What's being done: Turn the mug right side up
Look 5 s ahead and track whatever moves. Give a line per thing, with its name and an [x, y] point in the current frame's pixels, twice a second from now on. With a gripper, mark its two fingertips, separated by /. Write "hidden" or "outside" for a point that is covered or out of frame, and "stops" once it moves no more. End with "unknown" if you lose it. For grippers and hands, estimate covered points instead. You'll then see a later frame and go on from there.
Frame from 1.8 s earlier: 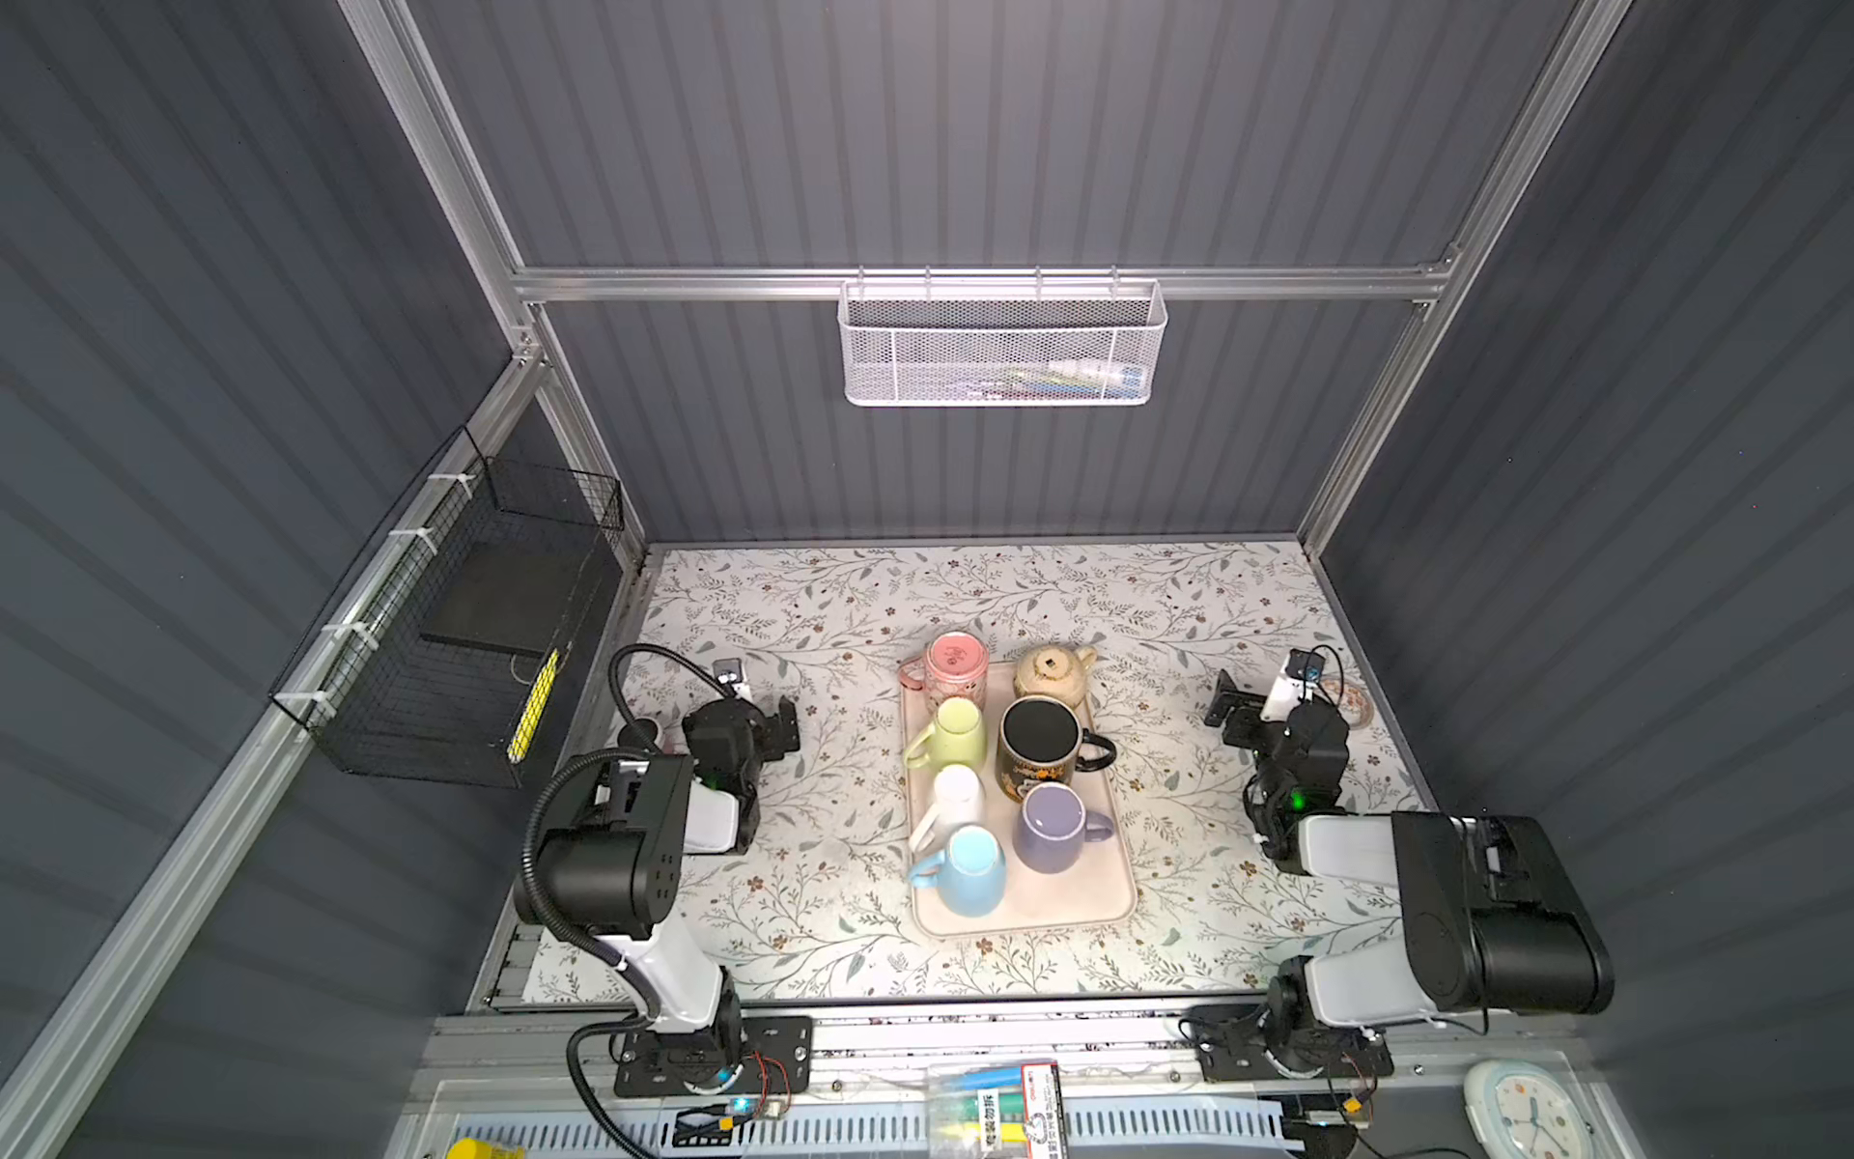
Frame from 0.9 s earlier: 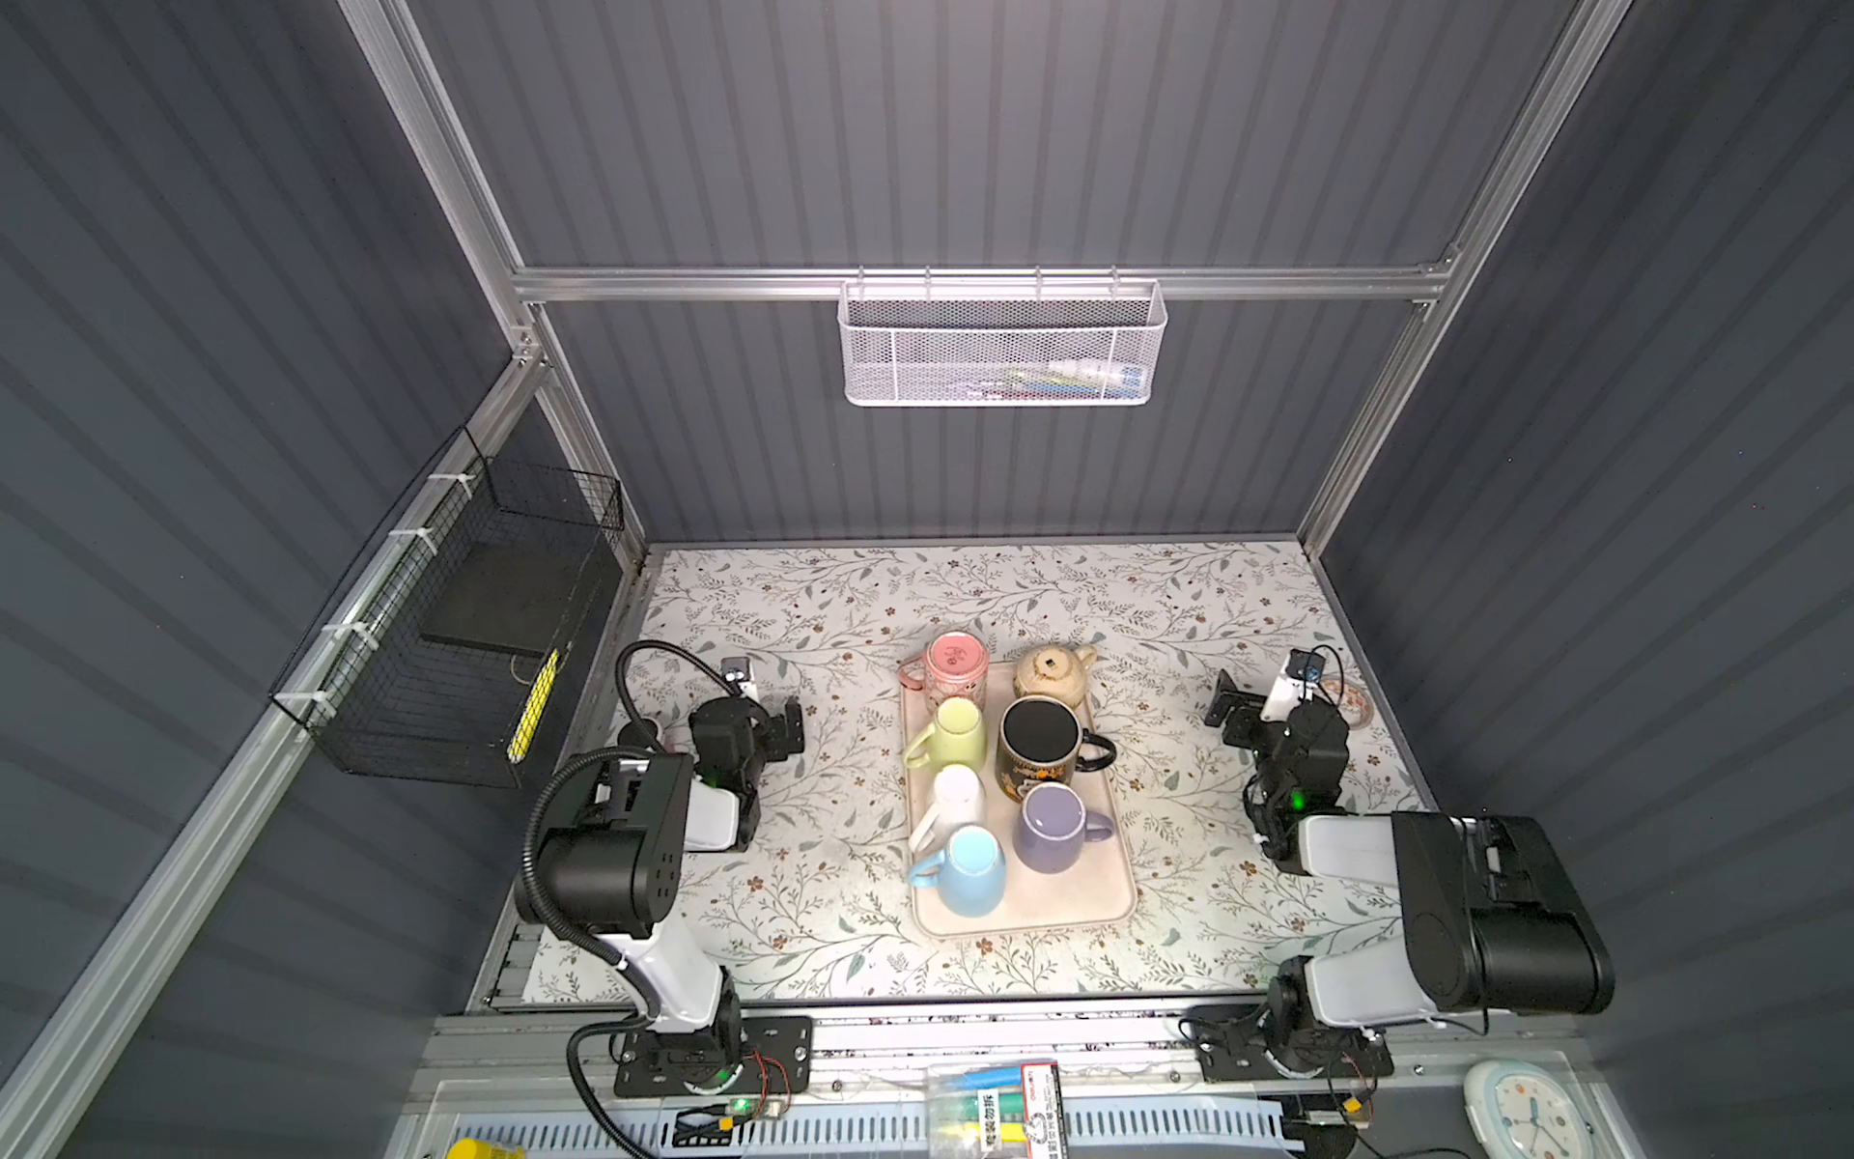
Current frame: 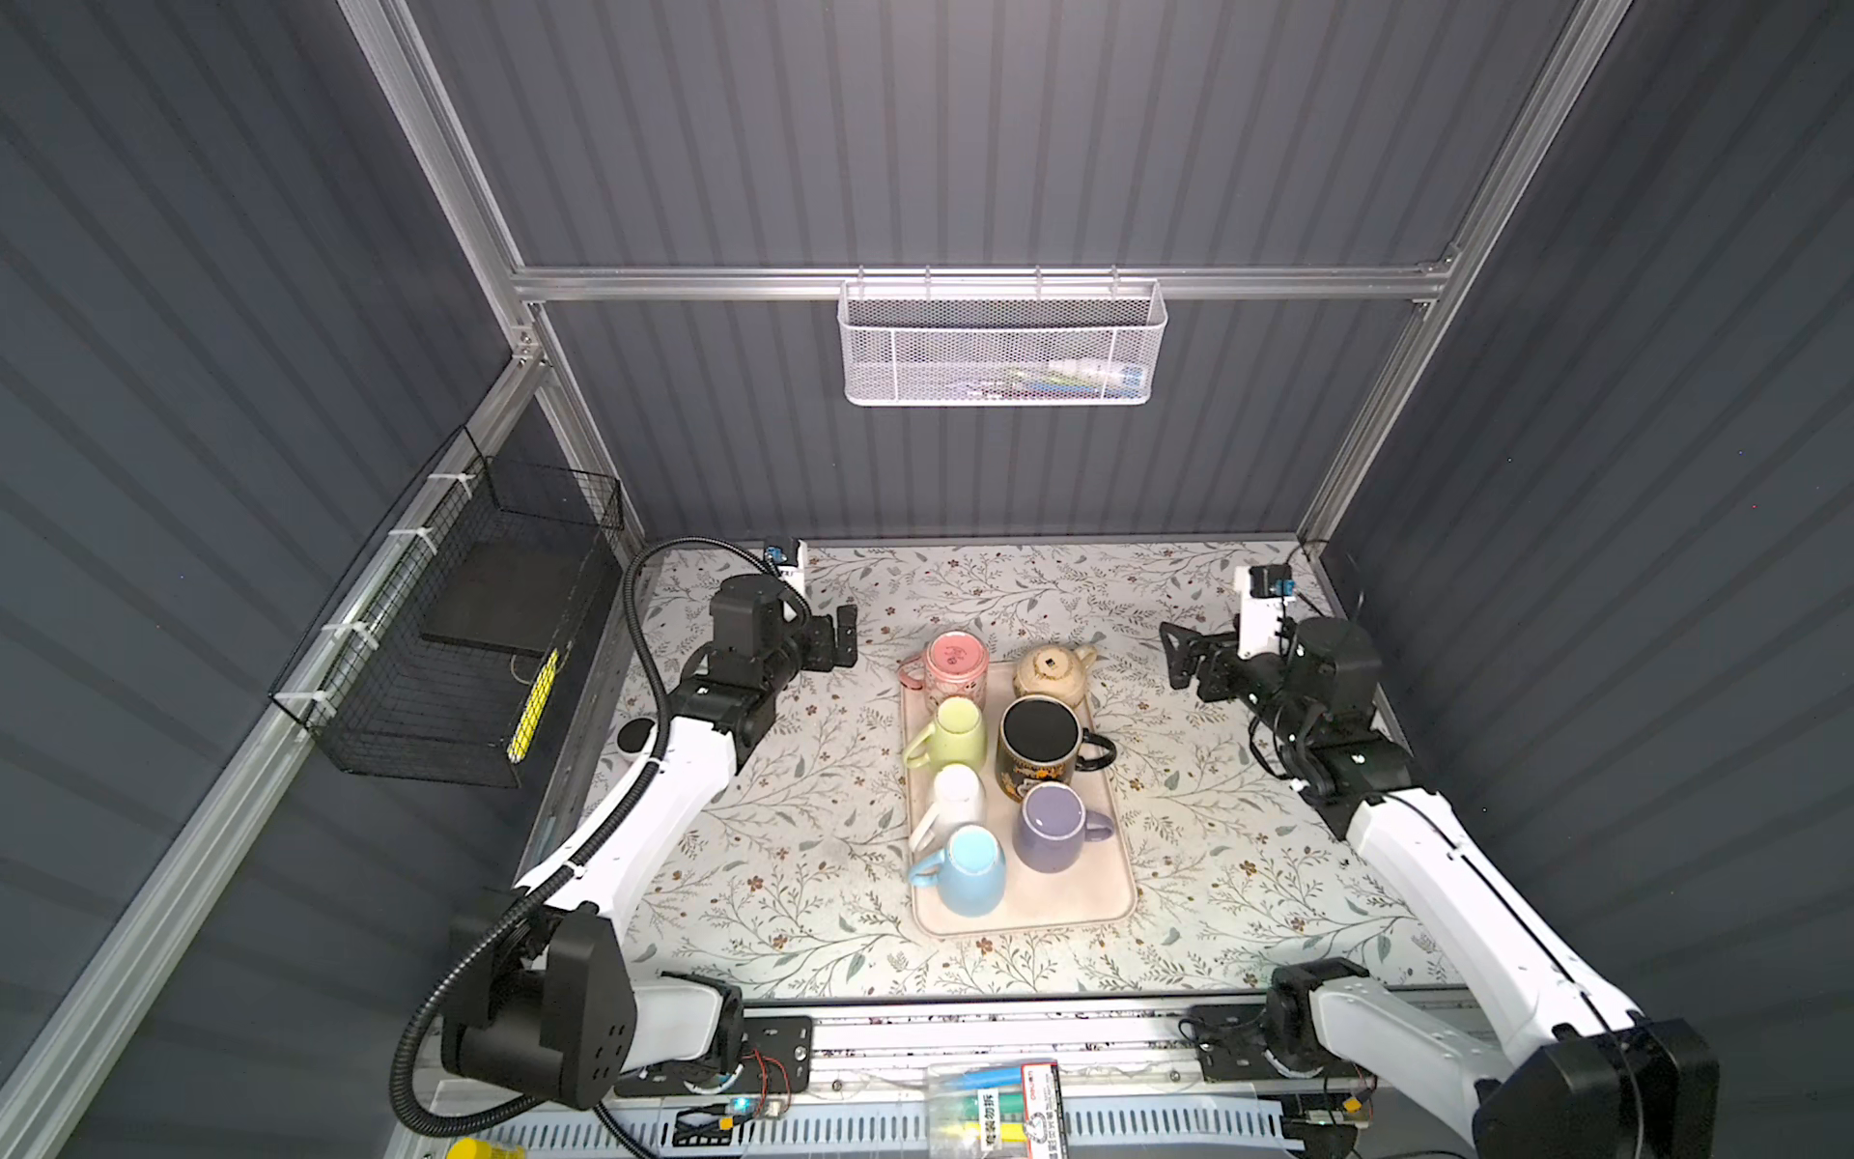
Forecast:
robot's left gripper: [776, 605]/[850, 610] [818, 611]/[877, 623] [891, 596]/[918, 631] [896, 621]/[910, 659] [914, 644]/[922, 683] [916, 659]/[920, 688] [910, 680]/[914, 708] [923, 659]/[929, 690] [925, 663]/[930, 688] stops
robot's right gripper: [1163, 627]/[1233, 619] [1099, 628]/[1156, 602] [1099, 654]/[1151, 631] [1114, 633]/[1167, 608] stops

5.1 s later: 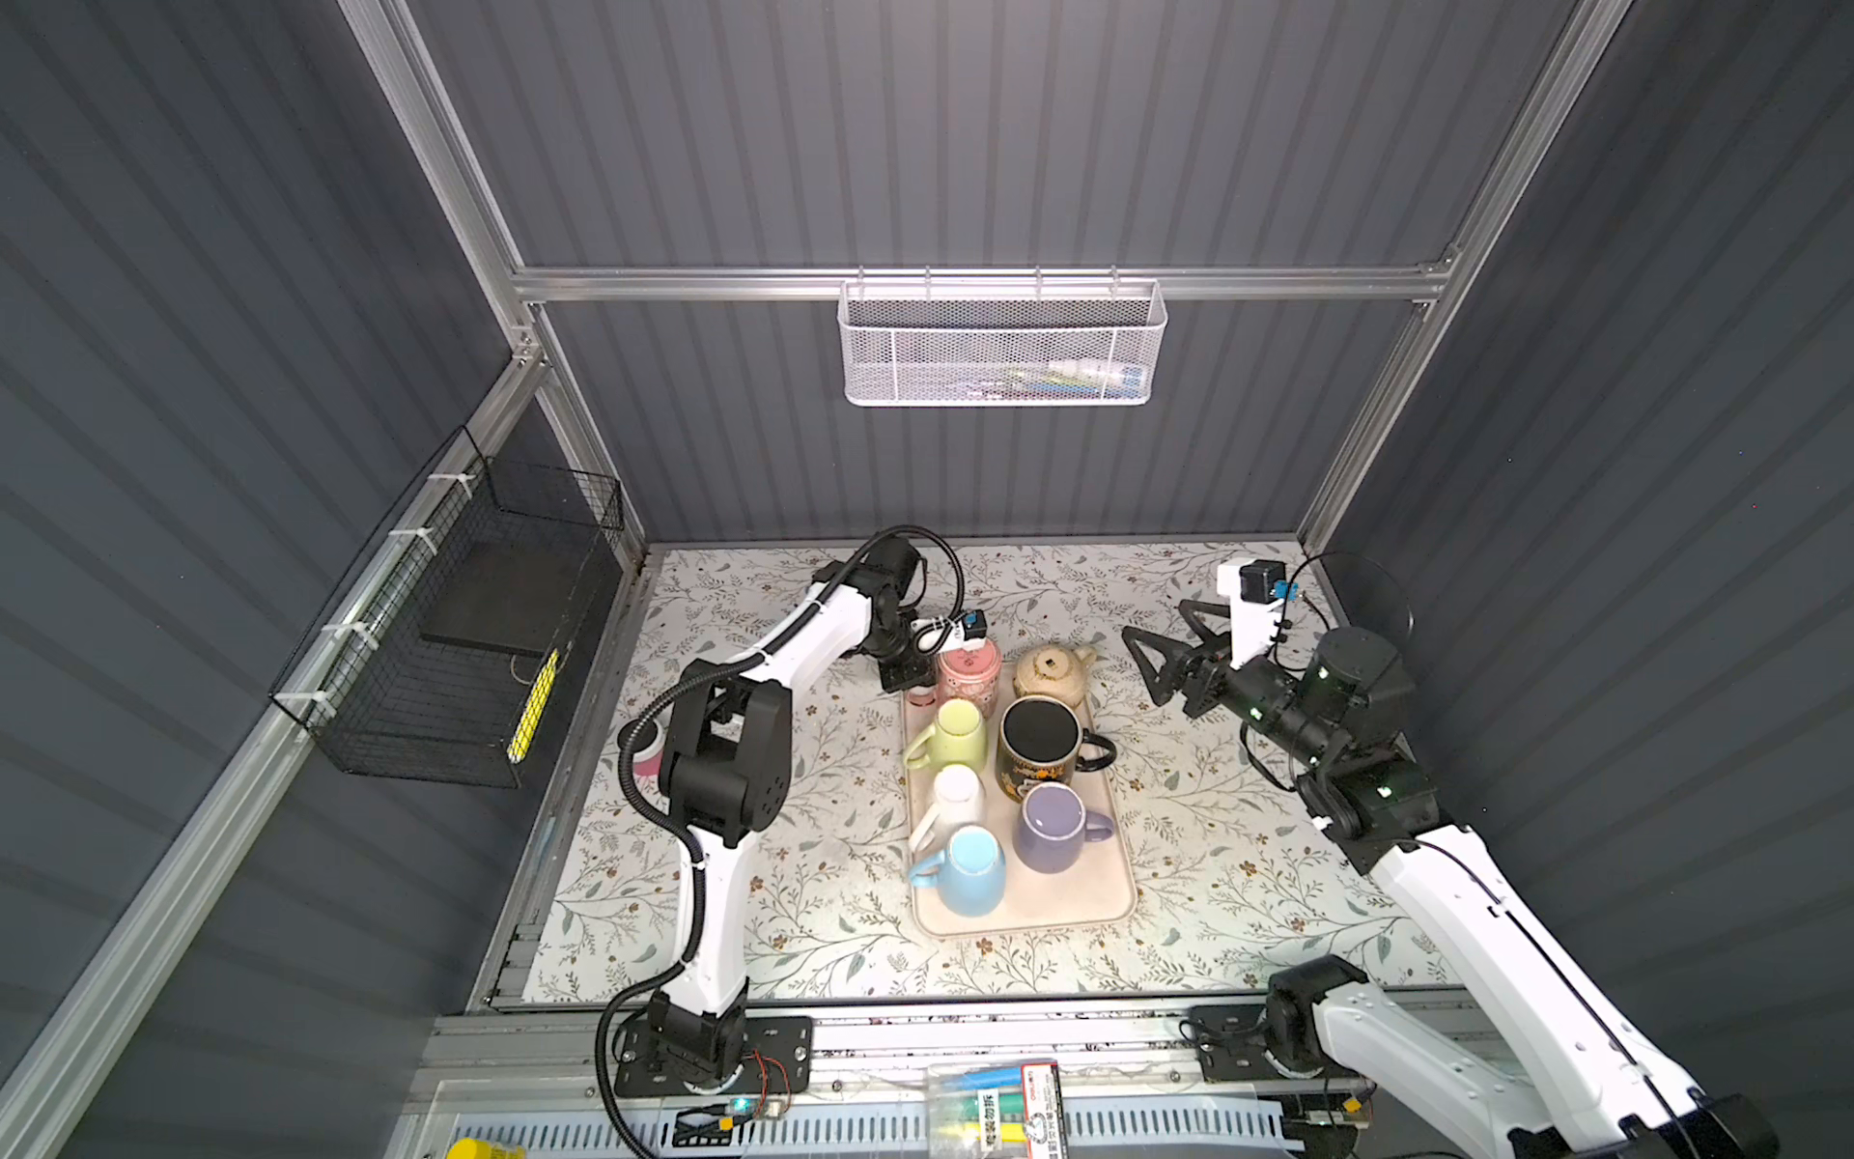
pink patterned mug: [965, 669] [960, 660] [940, 600] [943, 541] [954, 508] [985, 484] [1017, 461] [1028, 461] [1050, 461] [1058, 472] [1063, 487]
robot's left gripper: [929, 672]/[931, 682] [924, 666]/[928, 675] [907, 608]/[913, 617] [913, 559]/[922, 566] [932, 540]/[939, 544] [988, 509]/[994, 514] [1004, 501]/[1009, 507] [1015, 501]/[1018, 507] [1037, 505]/[1040, 510] [1041, 505]/[1044, 510] [1037, 511]/[1048, 528]
robot's right gripper: [1126, 630]/[1180, 605] [1126, 629]/[1179, 605] [1126, 628]/[1179, 604] [1118, 625]/[1162, 600] [1120, 622]/[1135, 604] [1081, 576]/[1077, 567] [1064, 547]/[1054, 531] [1061, 531]/[1051, 515] [1058, 519]/[1051, 508] [1055, 516]/[1053, 512] [1057, 530]/[1055, 526]

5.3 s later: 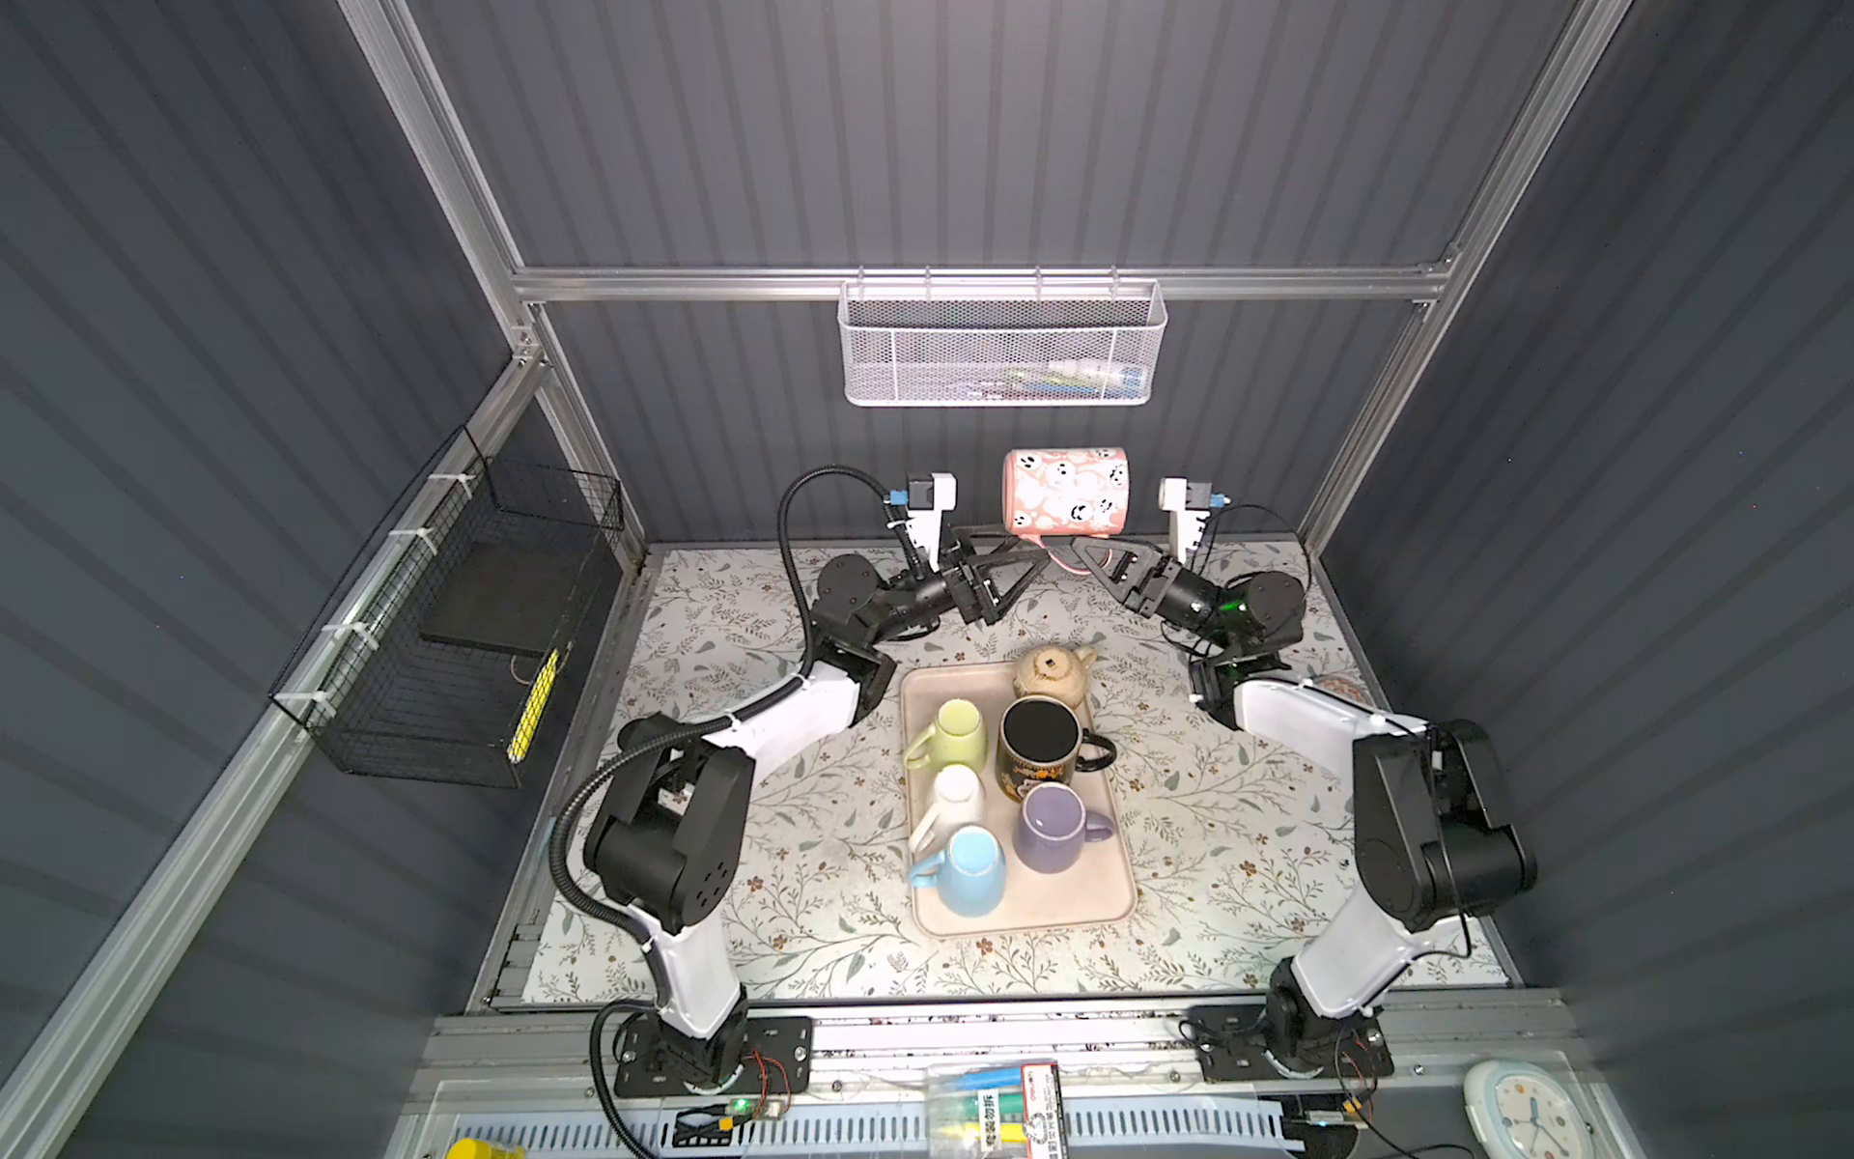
pink patterned mug: [1066, 495] [1092, 515] [1123, 524] [1170, 543] [1182, 556] [1192, 569] [1202, 574] stops
robot's left gripper: [1025, 527]/[1047, 554] [990, 545]/[1029, 580] [961, 588]/[1011, 621] [890, 633]/[957, 643] [862, 663]/[932, 672] [859, 671]/[929, 680] [859, 675]/[928, 684] [860, 676]/[929, 684] [862, 668]/[926, 689] [866, 691]/[916, 738] [890, 657]/[921, 708]
robot's right gripper: [1073, 542]/[1072, 540] [1103, 561]/[1104, 561] [1132, 575]/[1139, 577] [1177, 562]/[1190, 564] [1185, 579]/[1198, 579] [1199, 583]/[1212, 583] [1215, 591]/[1228, 592] [1208, 582]/[1235, 583] [1214, 558]/[1267, 561] [1217, 571]/[1278, 579] [1146, 631]/[1197, 632]

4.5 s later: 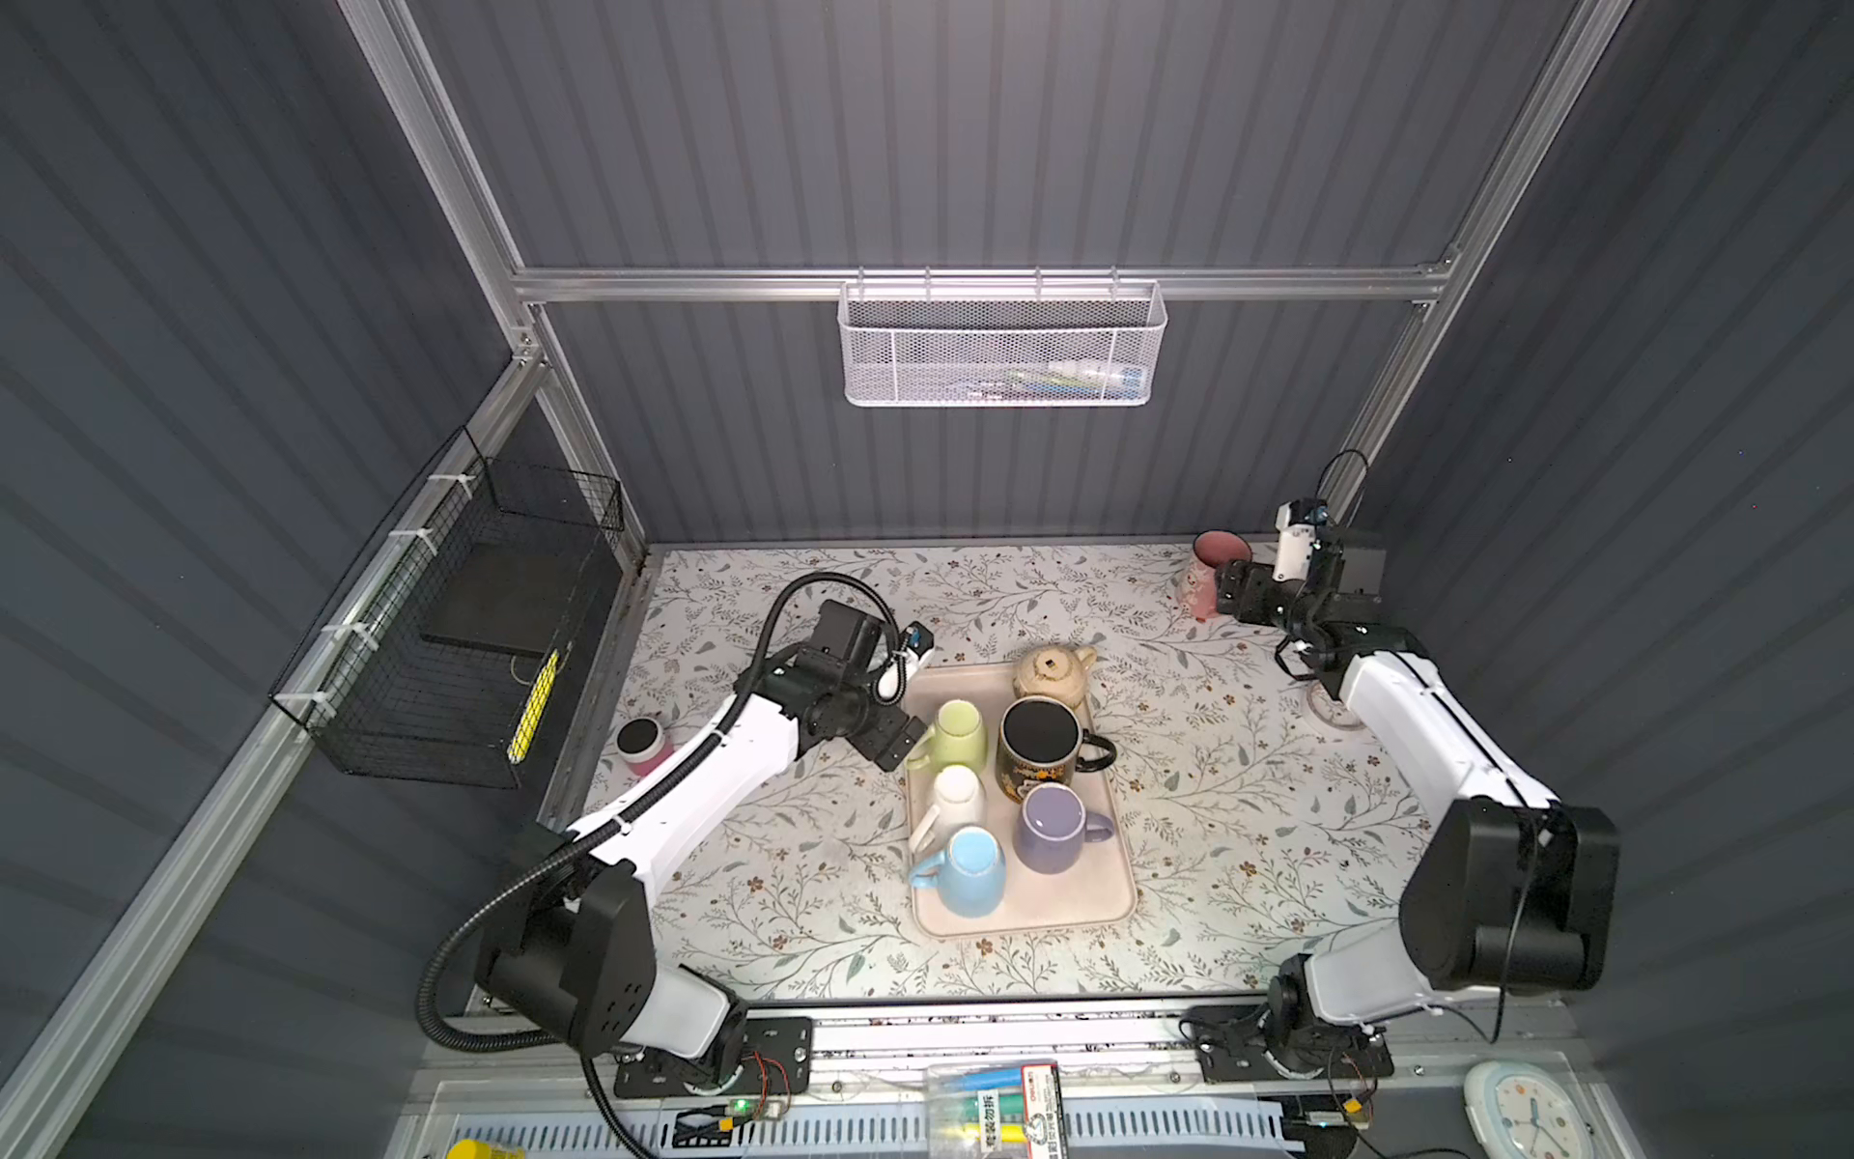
light green mug: [953, 733] [953, 733] [953, 733] [953, 733] [956, 733] [961, 730] [960, 726] [968, 690] [987, 630] [1020, 567] [1042, 527]
robot's left gripper: [866, 691]/[916, 738] [890, 657]/[921, 708] [899, 691]/[916, 737] [910, 704]/[924, 744] [923, 723]/[932, 751] [928, 738]/[932, 749] [930, 735]/[933, 743] [929, 697]/[933, 706] [954, 653]/[959, 662] [999, 600]/[1004, 608] [1030, 566]/[1033, 576]
robot's right gripper: [1217, 571]/[1278, 579] [1146, 631]/[1197, 632] [1144, 662]/[1188, 651] [1138, 673]/[1178, 661] [1135, 673]/[1177, 663] [1133, 677]/[1175, 667] [1133, 677]/[1176, 667] [1133, 675]/[1175, 664] [1122, 685]/[1159, 667] [1120, 671]/[1136, 647] [1104, 612]/[1101, 593]

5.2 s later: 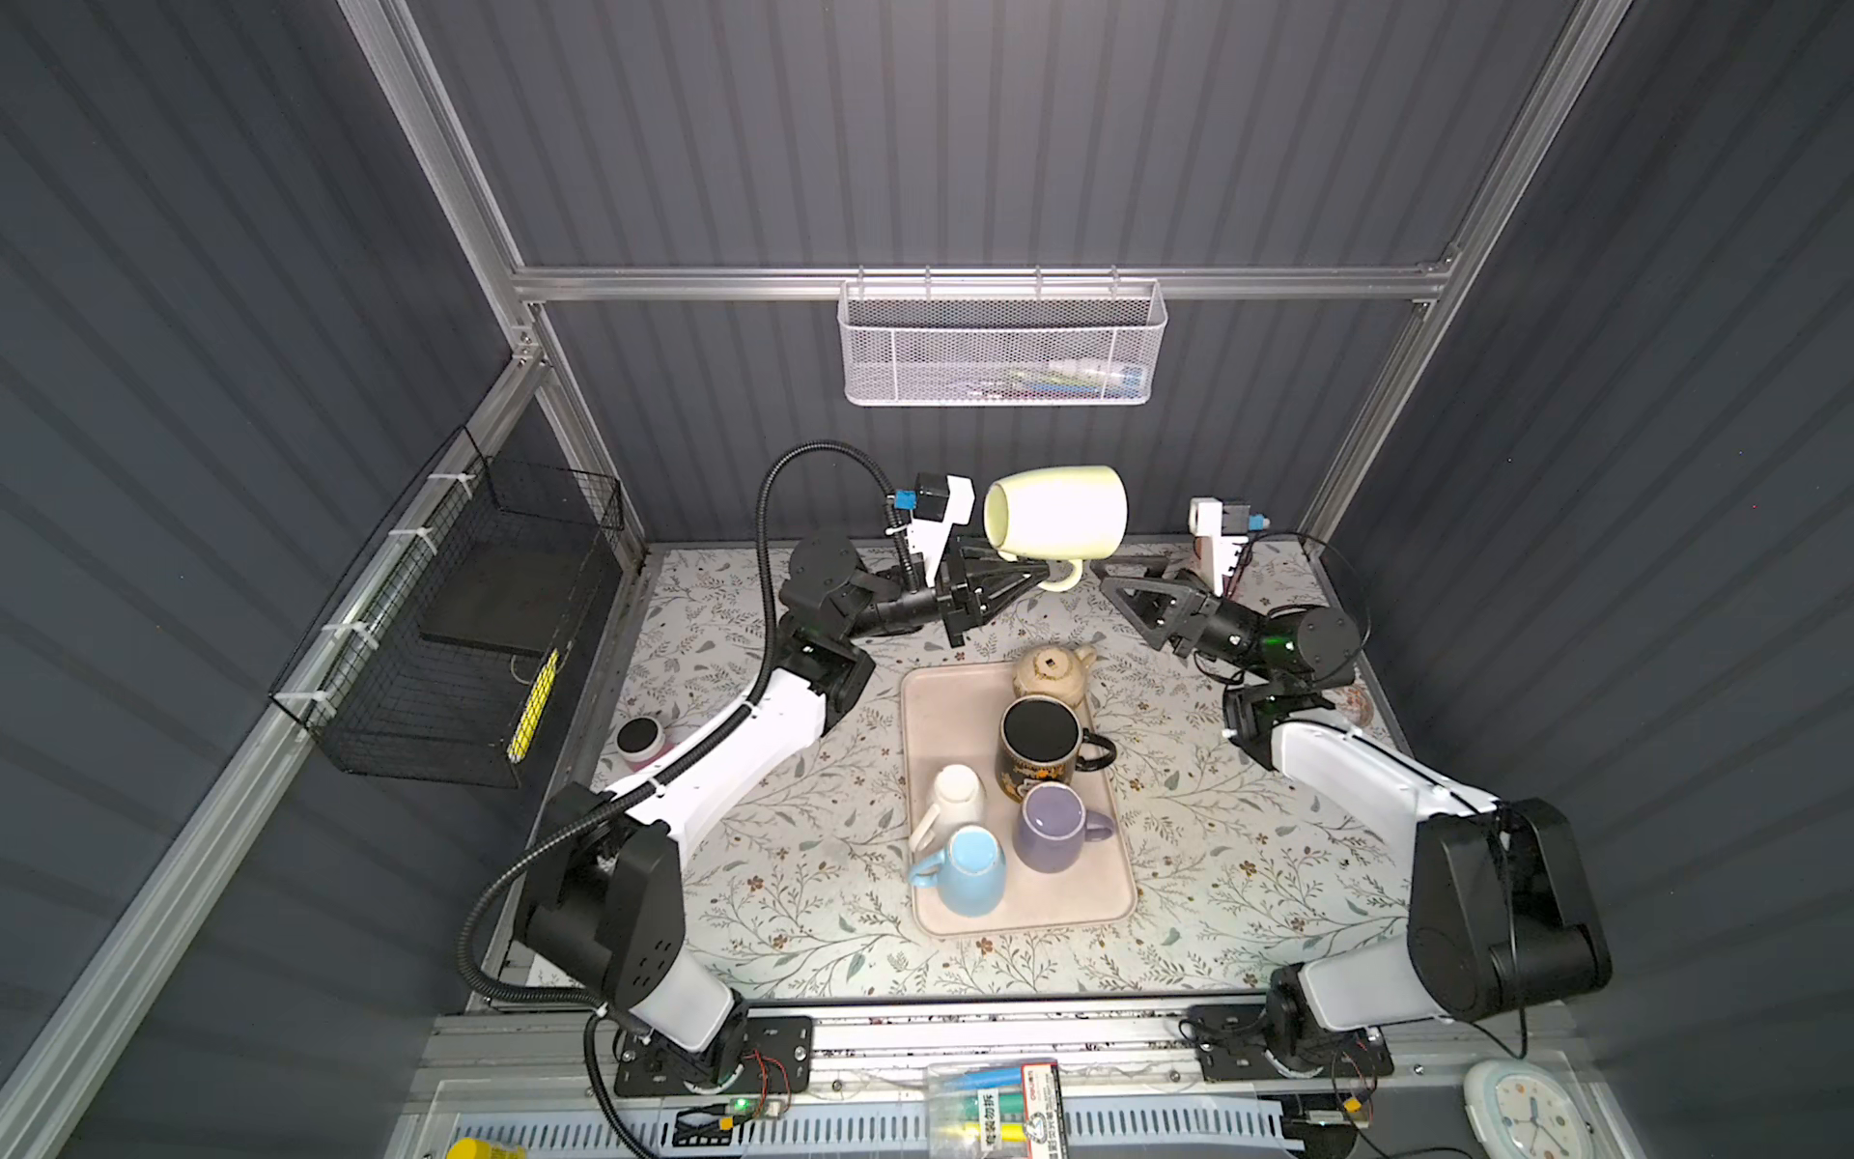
light green mug: [1054, 516] [1066, 504] [1075, 504] [1072, 510] [1090, 511] [1109, 512] [1131, 535] [1146, 557] [1150, 567] stops
robot's left gripper: [1045, 560]/[1048, 569] [1061, 548]/[1064, 556] [1069, 550]/[1070, 558] [1065, 538]/[1073, 581] [1008, 561]/[1053, 603] [917, 619]/[985, 642] [879, 668]/[948, 693] [869, 679]/[938, 705] stops
robot's right gripper: [1101, 584]/[1091, 564] [1086, 566]/[1076, 548] [1078, 557]/[1075, 553] [1077, 560]/[1075, 556] [1095, 566]/[1095, 564] [1114, 549]/[1120, 549] [1135, 570]/[1144, 570] [1144, 579]/[1153, 579] [1147, 585]/[1156, 584] [1156, 578]/[1165, 578] [1148, 598]/[1156, 597]

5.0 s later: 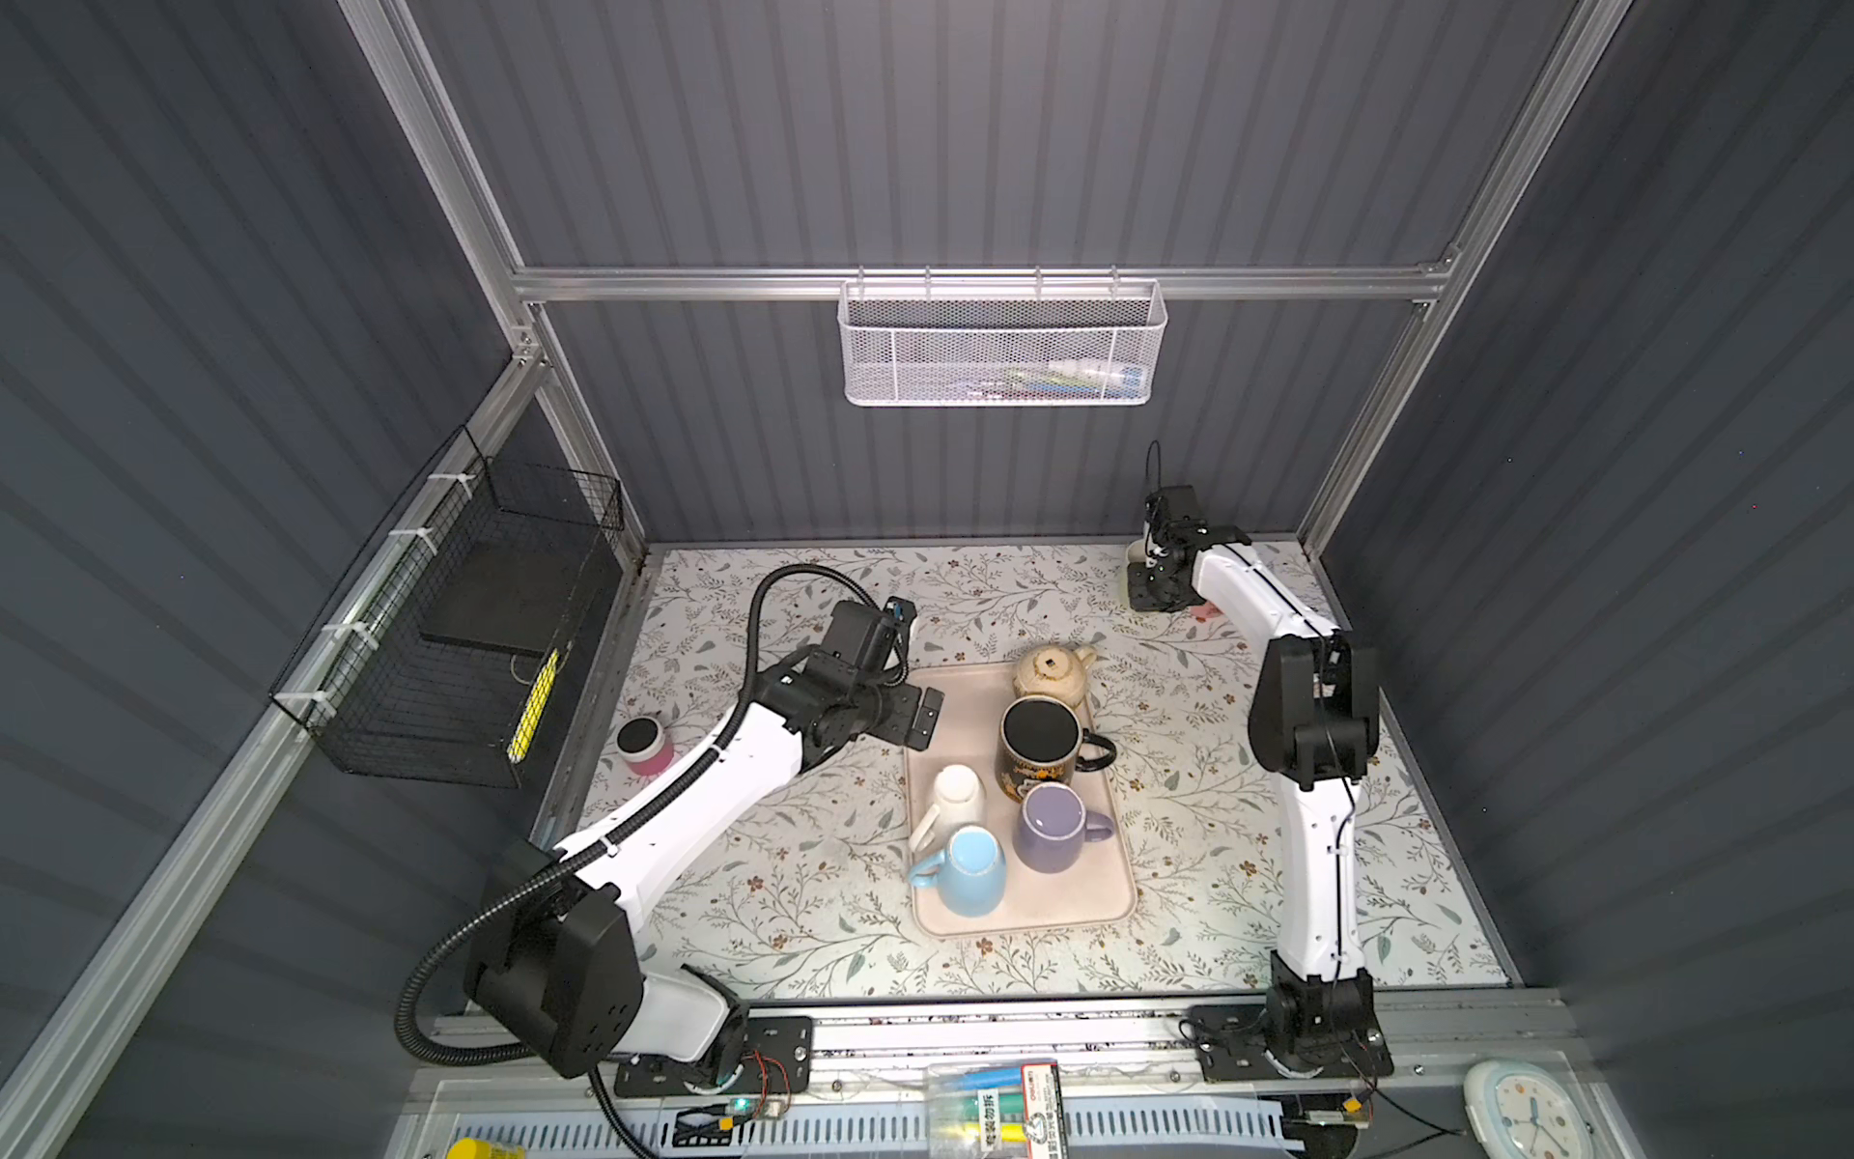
robot's left gripper: [866, 686]/[935, 712] [864, 689]/[934, 716] [867, 697]/[931, 734] [870, 733]/[918, 778] [864, 772]/[908, 816] [892, 779]/[935, 827] [896, 786]/[930, 821] [901, 790]/[933, 823] [912, 796]/[935, 821] [920, 797]/[936, 817] [932, 789]/[943, 806]
robot's right gripper: [1148, 598]/[1156, 597] [1137, 598]/[1166, 597] [1130, 587]/[1179, 586] [1143, 571]/[1206, 571] [1118, 617]/[1179, 614] [1119, 630]/[1178, 627] [1118, 636]/[1176, 632] stops

